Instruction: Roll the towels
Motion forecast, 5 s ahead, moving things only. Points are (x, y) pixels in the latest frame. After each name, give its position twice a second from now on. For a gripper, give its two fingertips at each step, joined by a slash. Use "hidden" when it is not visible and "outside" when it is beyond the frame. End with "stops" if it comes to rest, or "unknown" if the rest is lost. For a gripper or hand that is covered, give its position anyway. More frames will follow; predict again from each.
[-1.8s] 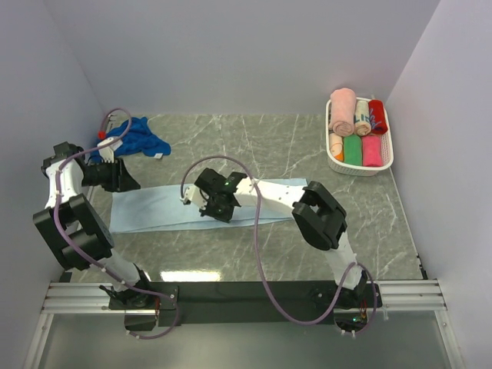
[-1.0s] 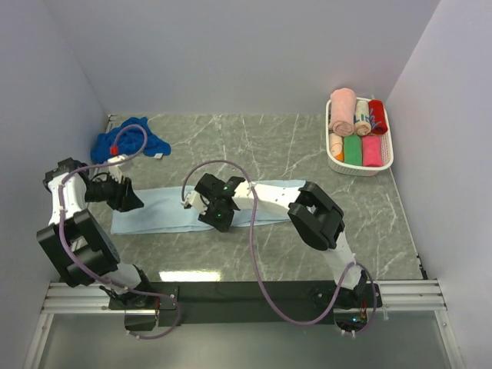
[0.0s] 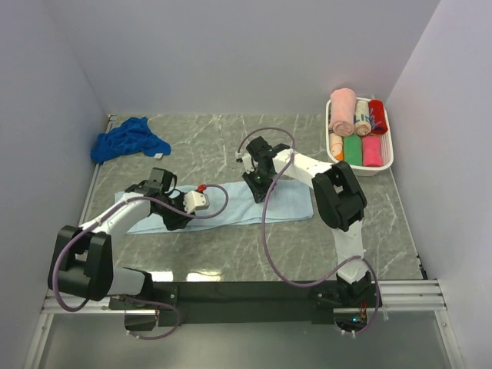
light blue towel: (215, 207) (215, 207) (216, 207) (218, 206) (217, 206) (214, 206) (212, 196) (210, 188) stops
robot's left gripper: (183, 218)/(185, 227) (185, 219)/(187, 227) (185, 225)/(185, 225) (184, 222)/(184, 222) (183, 228)/(184, 232) (142, 192)/(146, 195) (126, 194)/(128, 194) (124, 186)/(131, 186) (130, 191)/(137, 191) (136, 200)/(142, 199) (135, 194)/(142, 194)
robot's right gripper: (257, 201)/(260, 200) (258, 201)/(261, 200) (259, 201)/(261, 200) (259, 201)/(261, 200) (262, 203)/(264, 202) (285, 187)/(288, 185) (290, 193)/(292, 192) (287, 177)/(290, 176) (295, 193)/(297, 193) (301, 181)/(311, 179) (303, 179)/(313, 178)

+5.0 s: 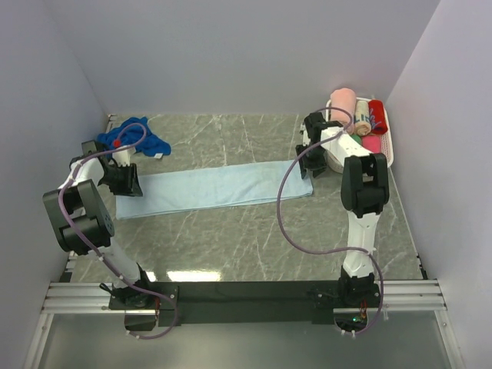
light blue towel: (213, 188) (213, 188) (210, 189) (207, 190) (204, 190) (203, 189) (202, 189) (202, 188) (202, 189) (216, 192) (225, 189)
robot's left gripper: (135, 194)/(142, 194) (135, 191)/(142, 190) (130, 188)/(150, 186) (129, 173)/(149, 169) (128, 175)/(148, 170) (127, 178)/(148, 172) (128, 181)/(149, 176) (151, 186)/(165, 184) (161, 191)/(161, 191) (177, 179)/(177, 179) (206, 147)/(210, 147)
robot's right gripper: (303, 178)/(314, 177) (306, 182)/(306, 182) (304, 179)/(304, 179) (263, 177)/(263, 177) (246, 185)/(246, 185) (239, 183)/(239, 183) (231, 187)/(237, 187) (257, 160)/(262, 160) (248, 169)/(254, 168) (262, 195)/(265, 194) (253, 216)/(257, 214)

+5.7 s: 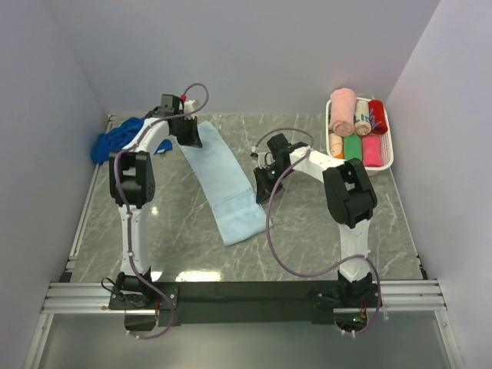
robot's left gripper: (202, 146)/(202, 146) (220, 147)/(220, 147) (222, 137)/(237, 138) (177, 89)/(197, 98) (198, 207)/(201, 224) (213, 227)/(213, 240) (213, 240)/(213, 240) (222, 231)/(222, 231) (220, 205)/(221, 206) (219, 205)/(220, 208) (207, 191)/(212, 201)
robot's right gripper: (257, 202)/(258, 202) (246, 215)/(246, 215) (245, 214)/(245, 214) (249, 198)/(251, 198) (230, 206)/(231, 206) (232, 212)/(234, 212) (236, 218)/(237, 218) (244, 197)/(249, 196) (256, 186)/(262, 185) (242, 198)/(247, 197) (247, 210)/(249, 209)

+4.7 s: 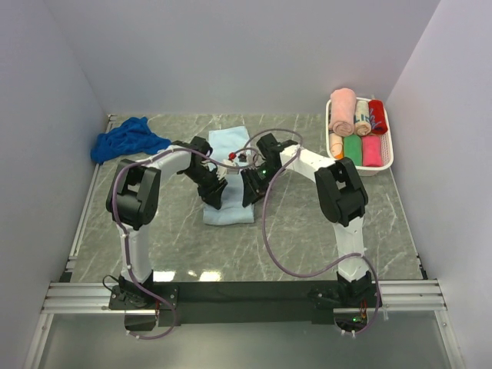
robot's left gripper: (219, 203)/(220, 208) (203, 186)/(209, 202) (219, 204)/(221, 222) (223, 213)/(223, 215) (223, 213)/(223, 214) (223, 219)/(224, 220) (222, 219)/(223, 220) (206, 202)/(209, 204) (184, 196)/(189, 204) (216, 216)/(217, 235) (223, 226)/(223, 227)
robot's right gripper: (244, 206)/(247, 205) (246, 208)/(248, 208) (245, 208)/(247, 208) (252, 203)/(259, 202) (285, 181)/(288, 177) (240, 216)/(245, 200) (234, 218)/(234, 216) (234, 225)/(234, 225) (231, 224)/(231, 224) (232, 226)/(232, 226) (235, 221)/(238, 221)

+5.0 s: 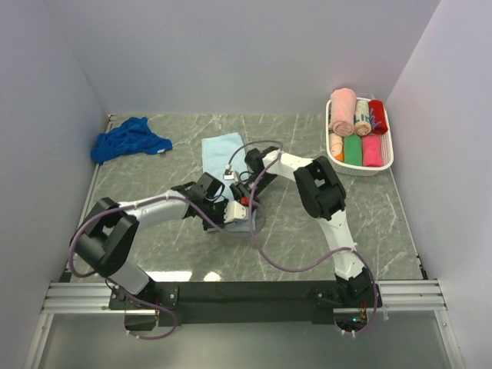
robot's left gripper: (223, 226)/(223, 227) (221, 228)/(221, 229) (221, 228)/(222, 228) (221, 228)/(221, 227) (209, 215)/(210, 215) (176, 195)/(181, 201) (213, 219)/(215, 236) (222, 227)/(222, 229) stops
robot's right gripper: (235, 221)/(238, 221) (276, 176)/(284, 170) (239, 229)/(243, 207) (230, 231)/(230, 222) (228, 226)/(228, 226) (231, 230)/(231, 230) (230, 229)/(230, 229) (230, 227)/(231, 227) (262, 186)/(267, 185) (255, 214)/(261, 200) (236, 235)/(234, 217)

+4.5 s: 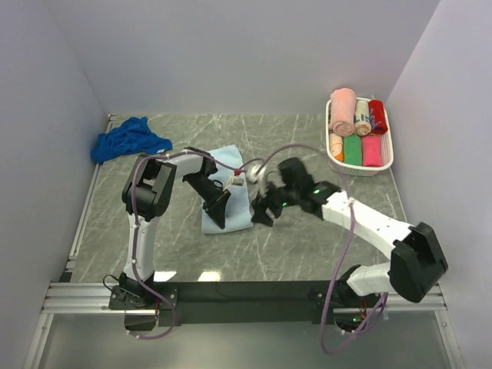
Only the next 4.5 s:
light blue towel: (225, 191) (223, 193) (218, 192) (218, 197) (219, 199) (219, 200) (221, 199) (220, 199) (219, 198) (217, 195)
robot's left gripper: (224, 227)/(224, 228) (222, 230)/(222, 230) (209, 216)/(211, 217) (169, 190)/(175, 196) (206, 222)/(208, 241) (214, 232)/(214, 233) (216, 231)/(216, 234) (216, 229)/(216, 230) (216, 229)/(216, 230) (211, 225)/(213, 226)
robot's right gripper: (251, 219)/(257, 203) (235, 235)/(234, 218) (228, 229)/(228, 228) (225, 234)/(225, 233) (227, 235)/(227, 235) (230, 230)/(232, 230) (264, 180)/(274, 174) (249, 218)/(256, 202) (226, 231)/(229, 215) (221, 224)/(221, 224)

